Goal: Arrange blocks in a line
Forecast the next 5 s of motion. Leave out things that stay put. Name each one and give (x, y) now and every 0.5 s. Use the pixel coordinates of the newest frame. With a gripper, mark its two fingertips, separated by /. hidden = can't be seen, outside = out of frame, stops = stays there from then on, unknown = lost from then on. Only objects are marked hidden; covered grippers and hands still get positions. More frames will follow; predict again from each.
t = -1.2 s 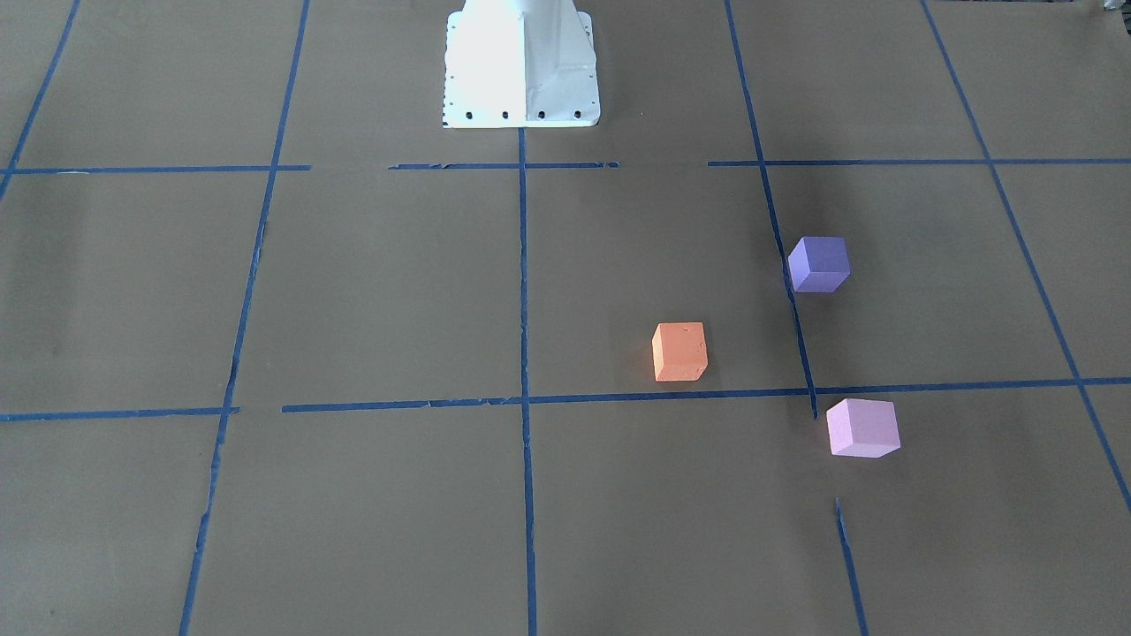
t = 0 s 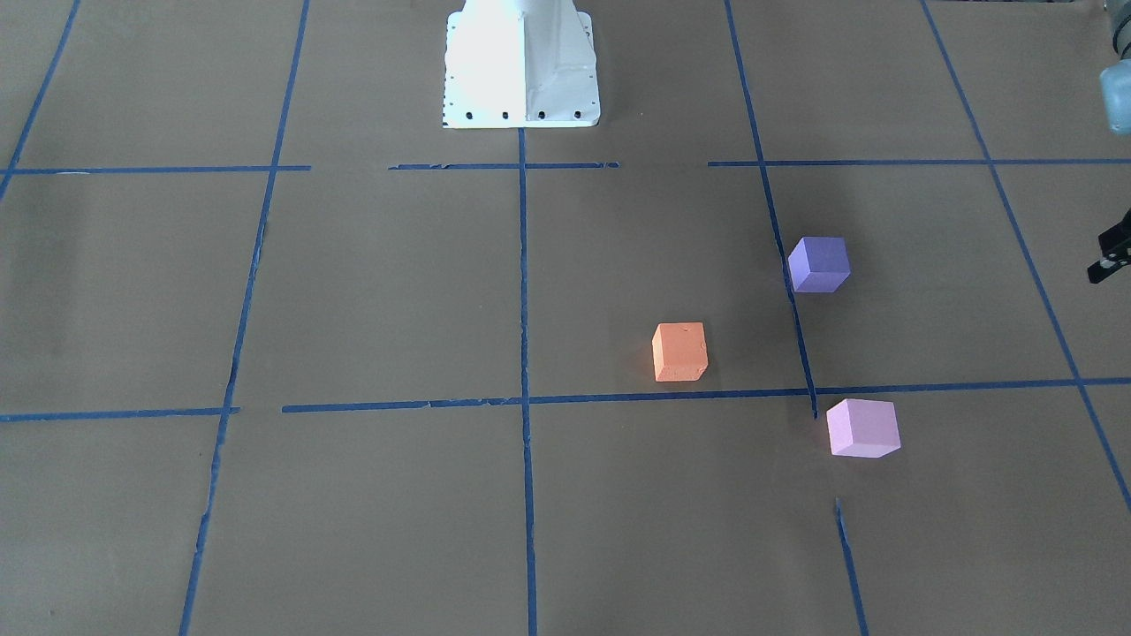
orange block: (679, 352) (679, 352) (679, 352) (679, 352) (709, 347) (750, 341) (790, 335) (831, 329) stops
black robot gripper: outside (848, 325)/(921, 343) (781, 334)/(846, 348) (679, 348)/(731, 355) (687, 347)/(737, 353) (727, 341)/(777, 348) (767, 336)/(819, 343) (808, 330)/(861, 337) outside outside outside

